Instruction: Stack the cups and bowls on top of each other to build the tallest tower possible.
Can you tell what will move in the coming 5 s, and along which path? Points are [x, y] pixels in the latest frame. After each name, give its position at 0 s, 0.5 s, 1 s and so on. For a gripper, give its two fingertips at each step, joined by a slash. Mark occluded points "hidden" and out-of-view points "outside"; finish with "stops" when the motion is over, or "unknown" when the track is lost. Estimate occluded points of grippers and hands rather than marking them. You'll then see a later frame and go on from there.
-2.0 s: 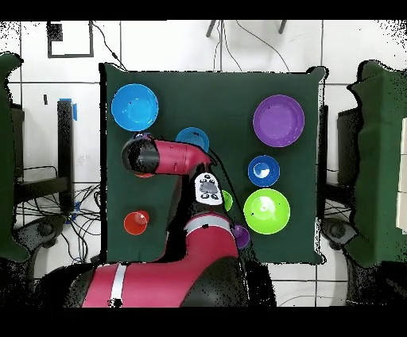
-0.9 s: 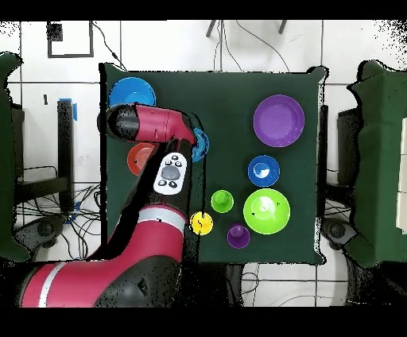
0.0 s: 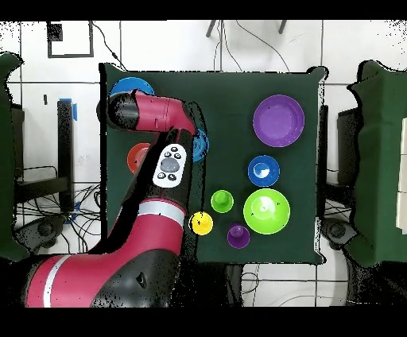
large light blue bowl: [132, 100] [132, 100] [135, 99] [147, 99] [145, 95] [138, 90] [131, 86] [127, 78] [126, 81] [129, 93] [140, 102]
gripper: [149, 98]/[160, 105] [152, 97]/[162, 104] [155, 104]/[165, 110] [158, 108]/[168, 115] [159, 104]/[163, 107] [159, 101]/[161, 102] [150, 90]/[150, 90] [143, 86]/[143, 86] [142, 89]/[142, 89] [144, 100]/[144, 100] [153, 109]/[153, 109]

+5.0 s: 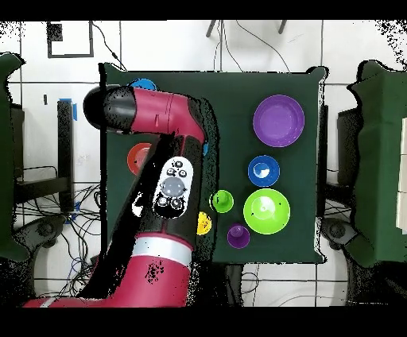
large light blue bowl: [140, 102] [152, 99] [166, 117] [186, 141] [193, 142] [185, 141] [182, 141] [180, 142] [181, 143] [183, 144] [187, 140]
gripper: [153, 109]/[153, 109] [166, 109]/[166, 109] [183, 129]/[183, 129] [203, 153]/[203, 153] [211, 154]/[211, 154] [204, 152]/[204, 152] [199, 152]/[199, 152] [195, 153]/[195, 153] [195, 153]/[195, 153] [196, 153]/[196, 153] [204, 148]/[204, 148]

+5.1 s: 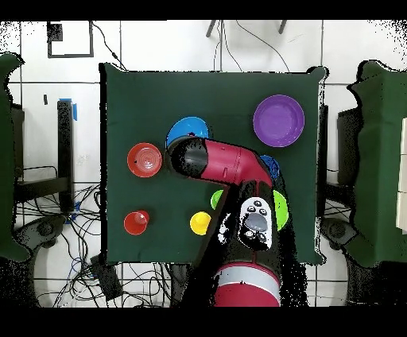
large light blue bowl: [188, 139] [187, 135] [182, 132] [179, 130] [181, 129] [181, 129] [186, 133] [193, 140] stops
gripper: [206, 146]/[206, 146] [204, 143]/[204, 143] [198, 141]/[198, 141] [197, 139]/[197, 139] [201, 138]/[201, 138] [202, 139]/[202, 139] [203, 141]/[203, 141] [198, 139]/[209, 146] [198, 139]/[209, 146] [197, 138]/[208, 145] [191, 128]/[203, 136]

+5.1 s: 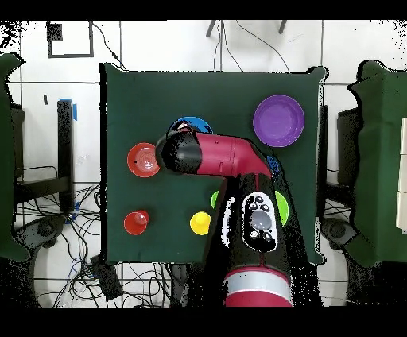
gripper: [192, 129]/[203, 136] [182, 124]/[194, 132] [160, 122]/[173, 129] [158, 121]/[171, 127] [163, 120]/[176, 127] [192, 117]/[204, 125] [229, 125]/[240, 134] [240, 134]/[250, 143] [233, 142]/[244, 149] [228, 147]/[238, 153] [233, 143]/[244, 149]

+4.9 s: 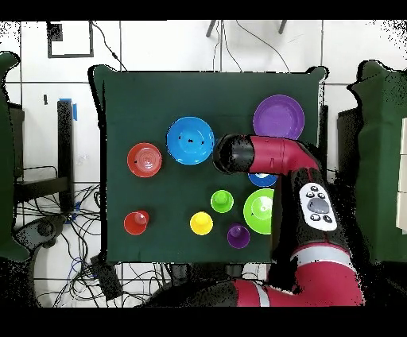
gripper: [232, 144]/[242, 151] [240, 136]/[251, 143] [243, 137]/[253, 144] [241, 143]/[252, 149] [241, 146]/[252, 152] [244, 149]/[255, 154] [248, 154]/[258, 159] [249, 158]/[260, 163] [248, 160]/[259, 165] [246, 163]/[256, 168] [253, 165]/[253, 166]

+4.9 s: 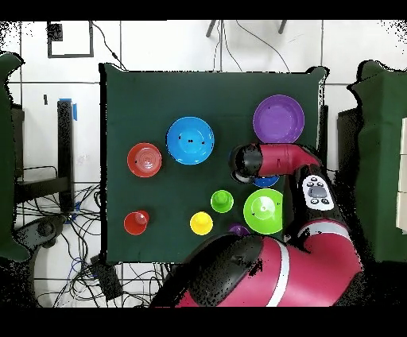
small dark blue bowl: [265, 172] [269, 170] [268, 166] [259, 154] [247, 143] [219, 132] [193, 119] [176, 111] [178, 118] [185, 127] [189, 132]
gripper: [248, 165]/[254, 168] [257, 163]/[257, 163] [257, 161]/[257, 161] [250, 148]/[250, 148] [240, 134]/[240, 134] [214, 125]/[214, 125] [184, 112]/[184, 112] [162, 103]/[162, 103] [162, 107]/[162, 107] [177, 117]/[177, 117] [186, 126]/[186, 126]

